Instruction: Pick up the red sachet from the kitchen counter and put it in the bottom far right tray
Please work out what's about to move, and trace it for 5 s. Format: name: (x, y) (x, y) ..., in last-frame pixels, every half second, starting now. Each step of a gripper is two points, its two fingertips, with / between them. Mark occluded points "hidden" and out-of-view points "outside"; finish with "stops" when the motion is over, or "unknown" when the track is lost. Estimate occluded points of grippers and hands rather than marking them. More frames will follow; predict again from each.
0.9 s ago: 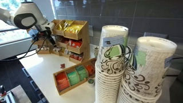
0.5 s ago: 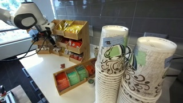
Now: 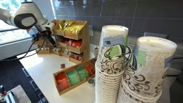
red sachet: (63, 66) (63, 66) (63, 66) (63, 66) (63, 66) (63, 66) (63, 66) (64, 65) (68, 62) (70, 58) (72, 57)
gripper: (56, 47)/(52, 43) (60, 52)/(56, 47) (62, 60)/(58, 54) (63, 65)/(58, 58) (63, 68)/(59, 61) (63, 69)/(61, 64) (62, 68)/(62, 67) (63, 66)/(63, 66) (66, 61)/(66, 61) (67, 56)/(67, 56) (70, 54)/(69, 54)

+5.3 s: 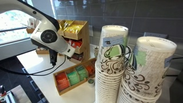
red sachet: (73, 57) hidden hidden (70, 54) (71, 54) (72, 54) (75, 56) (75, 56) stops
gripper: (71, 54)/(71, 54) (71, 57)/(71, 57) (70, 56)/(70, 56) (69, 53)/(69, 53) (68, 53)/(68, 53) (70, 53)/(70, 53) (72, 55)/(72, 55) (72, 55)/(72, 55) (71, 60)/(73, 55) (69, 63)/(74, 55) (63, 67)/(65, 58)

